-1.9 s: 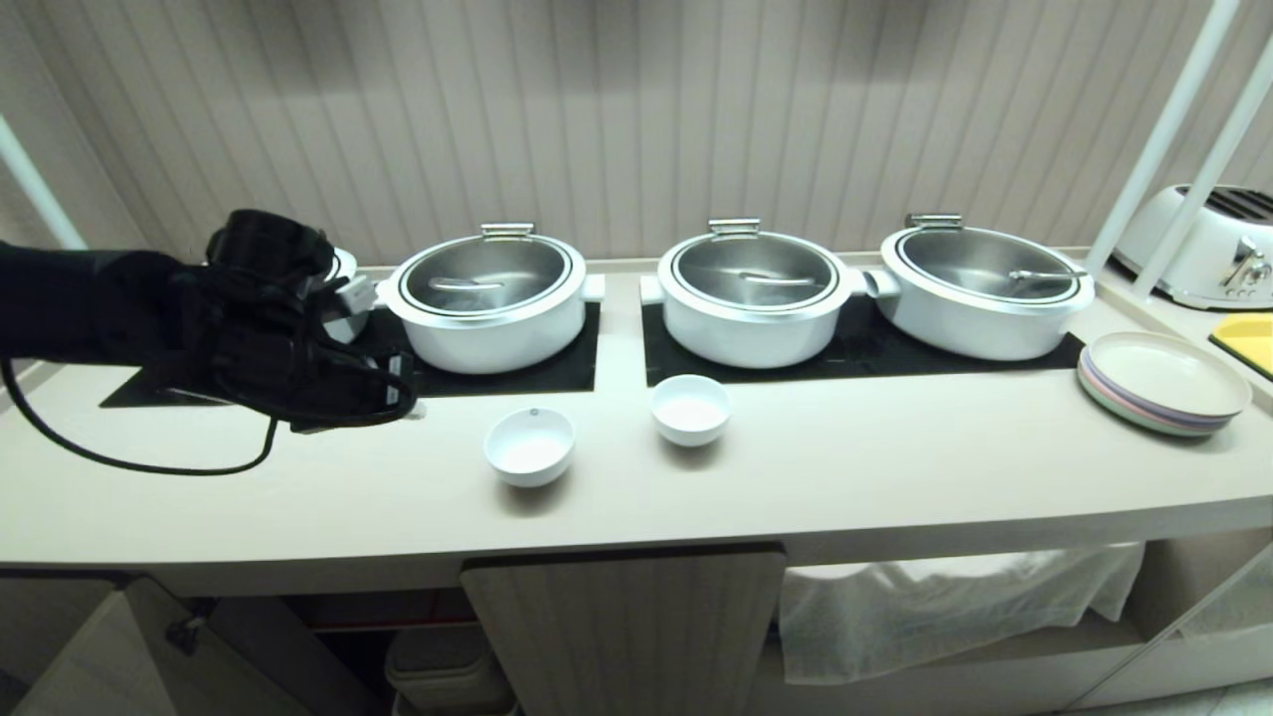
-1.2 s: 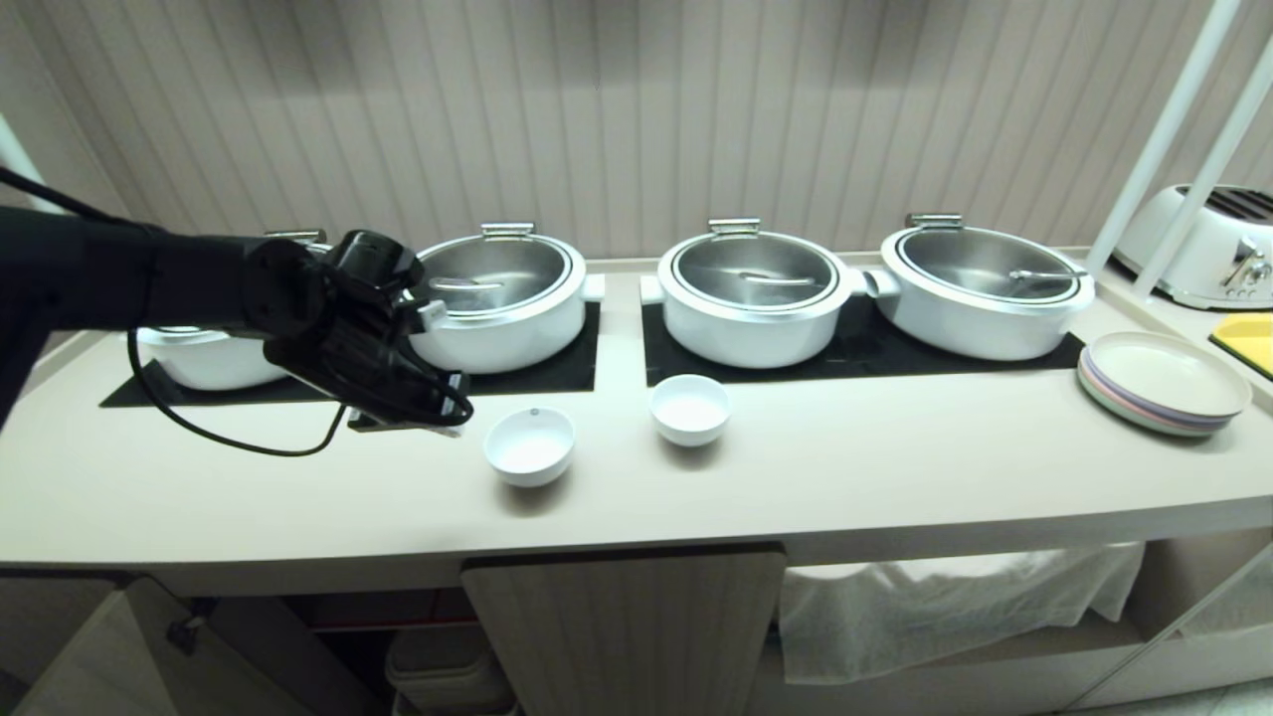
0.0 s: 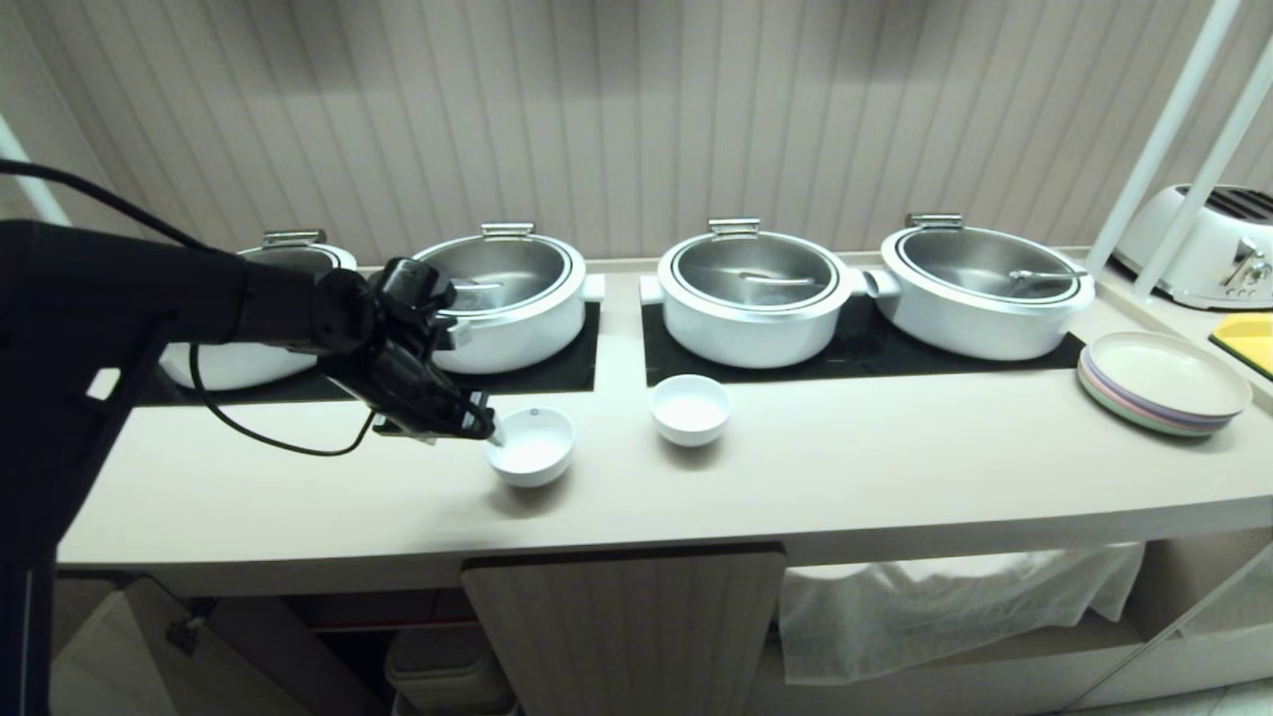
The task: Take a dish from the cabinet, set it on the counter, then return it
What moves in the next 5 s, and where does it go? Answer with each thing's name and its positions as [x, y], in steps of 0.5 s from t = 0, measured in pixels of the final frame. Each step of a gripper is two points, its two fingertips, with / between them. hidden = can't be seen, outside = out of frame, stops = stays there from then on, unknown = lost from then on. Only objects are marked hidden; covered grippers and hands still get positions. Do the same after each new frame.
robot's left gripper: [421, 438]/[491, 441] [439, 427]/[510, 431] [439, 440]/[512, 444] [441, 452]/[514, 457] [443, 458]/[515, 463] [452, 460]/[505, 464] [474, 460]/[484, 461] [474, 460]/[485, 461] [482, 455]/[489, 454] [477, 461]/[484, 459] [467, 474]/[475, 471]

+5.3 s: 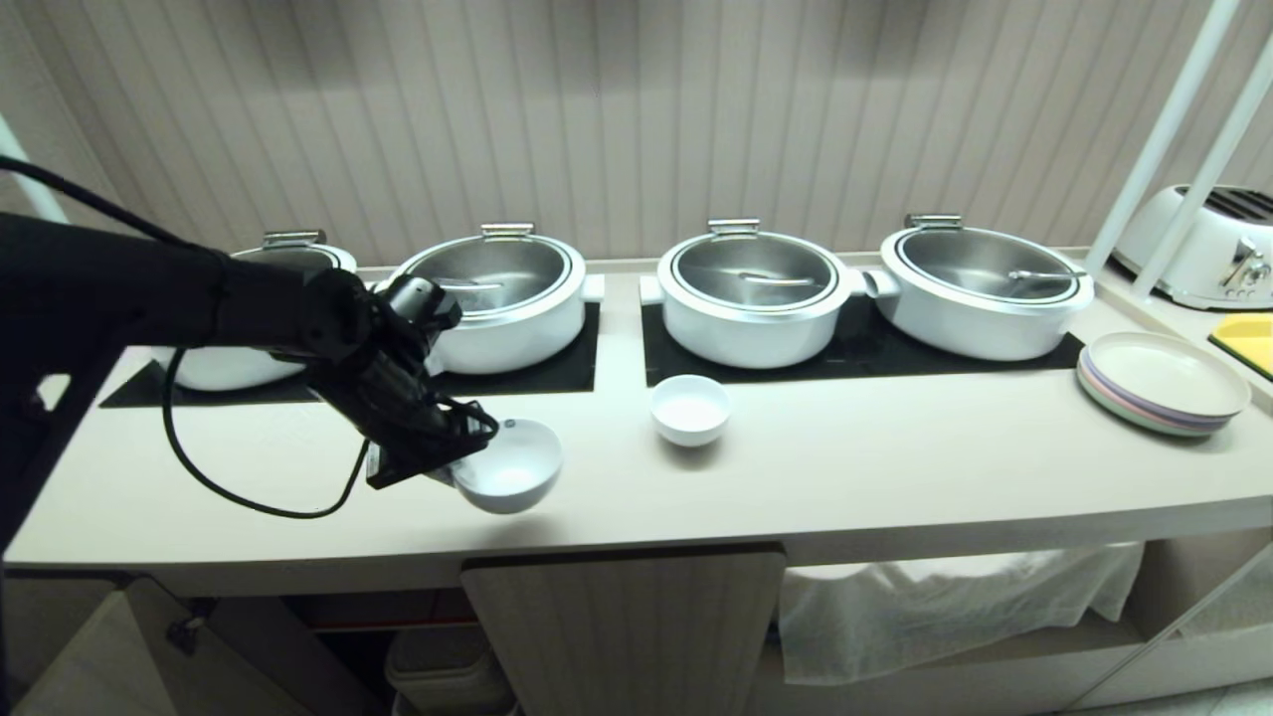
white bowl with logo: [507, 465] [451, 544] [400, 643] [368, 701] hidden hidden hidden hidden hidden hidden hidden
robot's left gripper: [452, 480]/[461, 478] [398, 547]/[408, 544] [324, 662]/[336, 658] outside outside outside outside outside outside outside outside

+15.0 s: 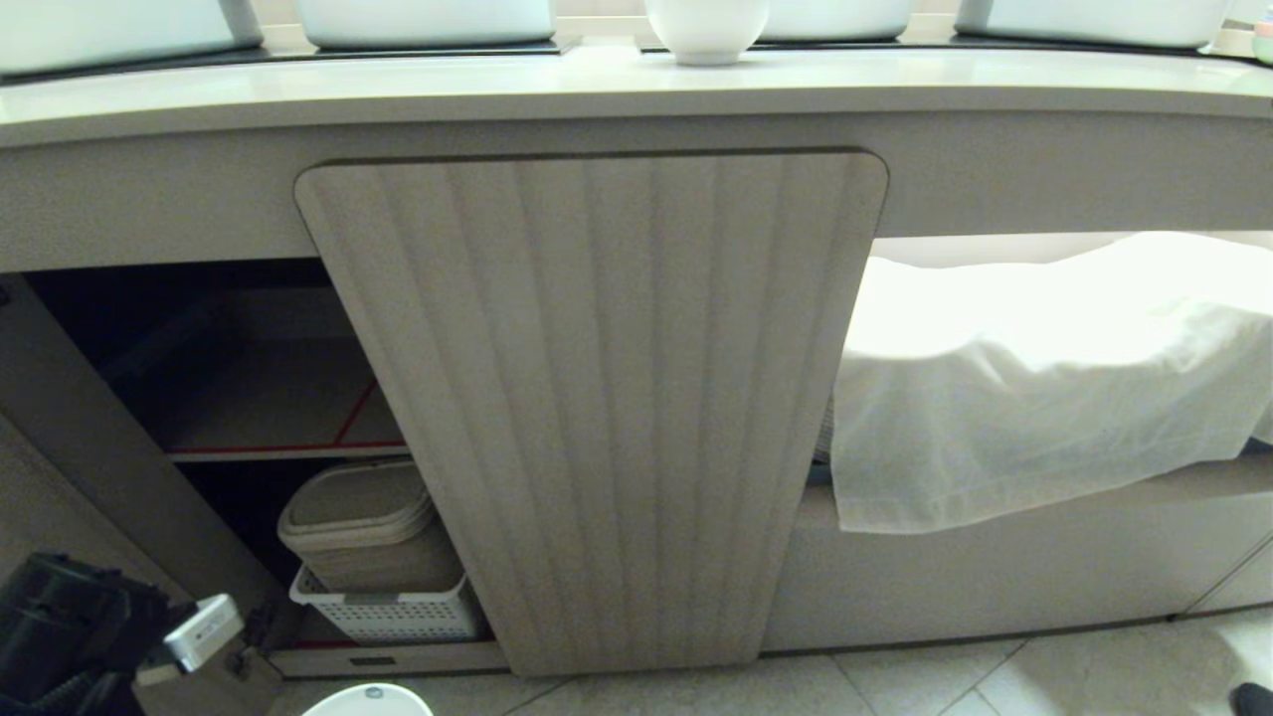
white bowl with logo: [360, 714] [362, 714] [362, 714] [362, 714] [362, 714] [364, 714] [365, 714] [374, 713] [393, 660] [425, 595] [444, 541]
robot's left gripper: outside outside outside outside outside outside outside outside [328, 686]/[339, 680] [380, 607]/[389, 601] [390, 577]/[398, 571]

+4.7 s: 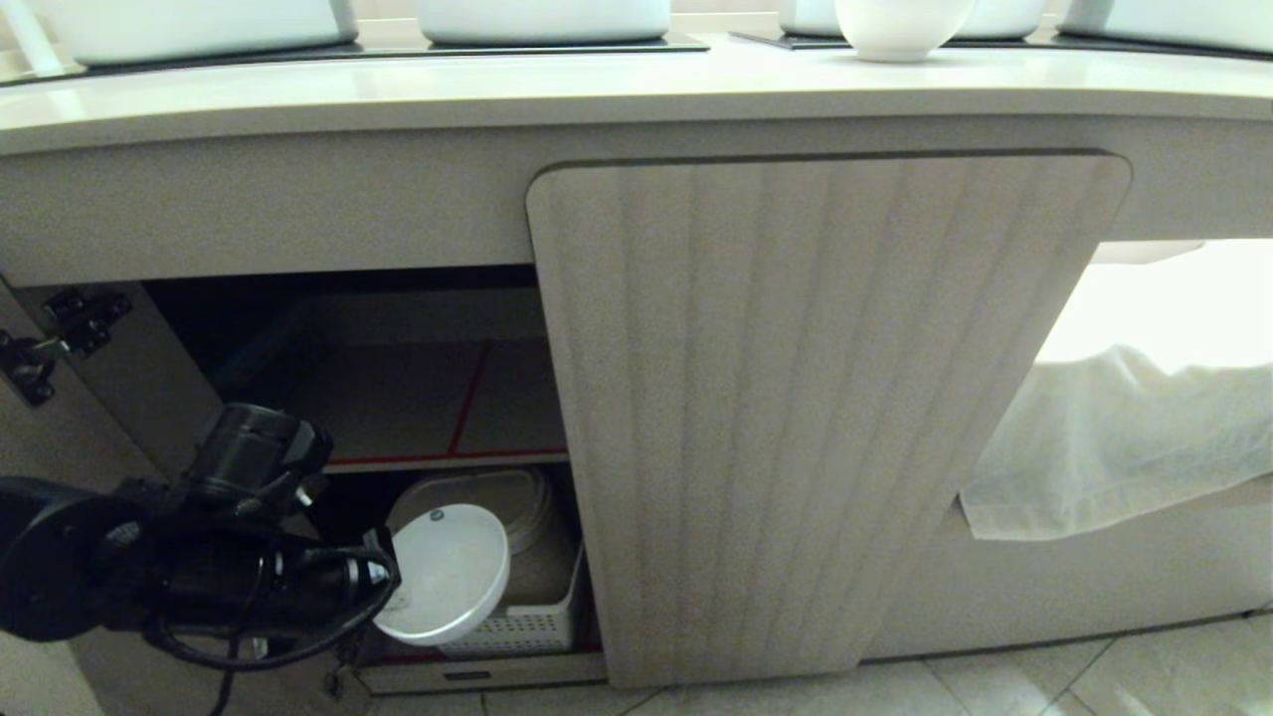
white bowl with logo: [438, 575] [447, 524] [450, 503] [453, 484] [455, 463] [454, 441] [454, 429] [455, 421] [455, 414] [451, 411] [445, 410]
robot's left gripper: [386, 599]/[395, 594] [396, 557]/[404, 551] [406, 525]/[413, 519] [409, 514]/[416, 508] [410, 491]/[417, 485] [410, 472]/[416, 467] [414, 458]/[420, 452] [412, 444]/[418, 438] [413, 446]/[419, 441] [408, 444]/[414, 439] [402, 440]/[407, 434]

